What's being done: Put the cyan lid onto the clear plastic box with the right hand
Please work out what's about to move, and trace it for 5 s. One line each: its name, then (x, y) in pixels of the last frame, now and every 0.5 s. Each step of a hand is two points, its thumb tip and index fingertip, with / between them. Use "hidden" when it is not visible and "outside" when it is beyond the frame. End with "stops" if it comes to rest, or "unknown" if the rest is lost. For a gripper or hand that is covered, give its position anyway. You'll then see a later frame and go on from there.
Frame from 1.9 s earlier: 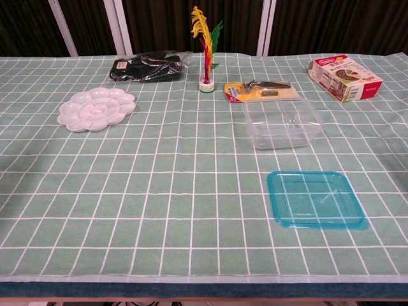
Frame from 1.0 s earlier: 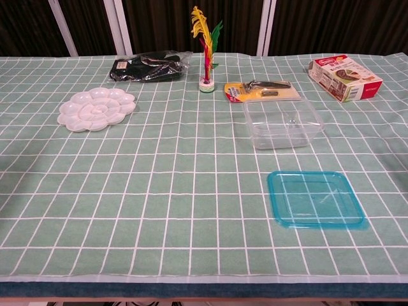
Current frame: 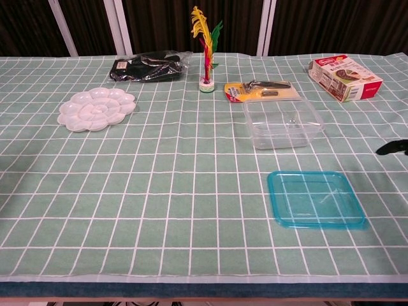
right robot hand: (407, 232)/(377, 152) (363, 239)/(331, 161) (330, 237)/(305, 161) (316, 235)/(294, 161) (315, 233)/(292, 160) (320, 232)/(296, 159) (320, 232)/(297, 159) (319, 231)/(296, 159) (317, 231)/(295, 158) (315, 231)/(294, 158) (312, 230)/(291, 157)

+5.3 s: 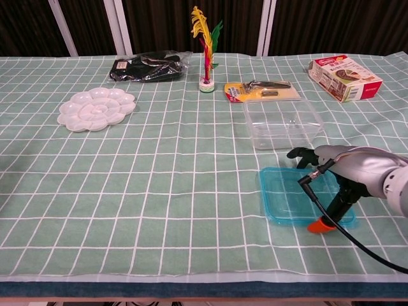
cyan lid: (306, 196) (309, 187) (322, 157) (324, 123) (312, 98) (299, 98) (289, 107) (285, 110) stops
right robot hand: (309, 228)/(288, 156) (312, 220)/(290, 145) (327, 191)/(301, 115) (331, 152)/(301, 83) (318, 121)/(289, 66) (305, 118)/(280, 70) (294, 127)/(270, 78) (289, 130)/(265, 81) stops

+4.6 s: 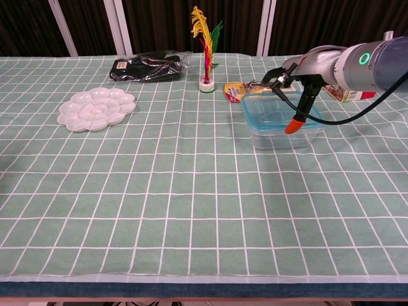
clear plastic box: (282, 123) (283, 123) (284, 122) (284, 122) (283, 120) (281, 115) stops
right robot hand: (286, 132)/(263, 83) (289, 133)/(265, 84) (291, 133)/(267, 85) (290, 134)/(266, 86) (290, 131)/(267, 87) (290, 119)/(269, 84) (282, 100)/(266, 71) (258, 91)/(256, 84) (256, 96)/(259, 91) (257, 104)/(260, 100) (260, 113)/(262, 109)

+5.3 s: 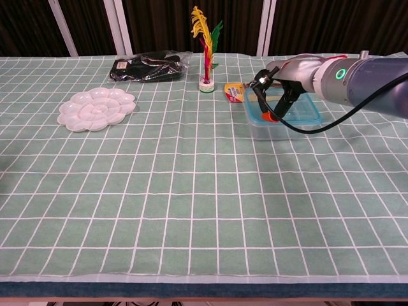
right robot hand: (263, 116)/(265, 113) (262, 119)/(265, 116) (263, 108)/(266, 104) (266, 88)/(269, 85) (256, 91)/(258, 87) (279, 87)/(282, 83) (291, 91)/(294, 88) (293, 95)/(296, 92) (294, 97)/(298, 93) (283, 86)/(286, 82) (258, 88)/(262, 85)

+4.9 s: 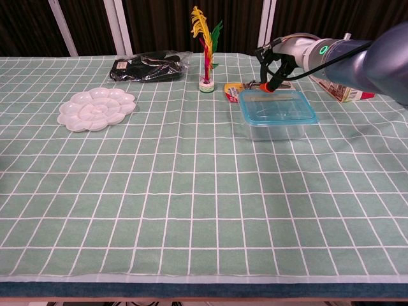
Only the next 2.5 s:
right robot hand: (261, 87)/(264, 84) (249, 94)/(252, 91) (248, 96)/(251, 92) (249, 99)/(253, 96) (253, 95)/(256, 91) (293, 67)/(290, 38)

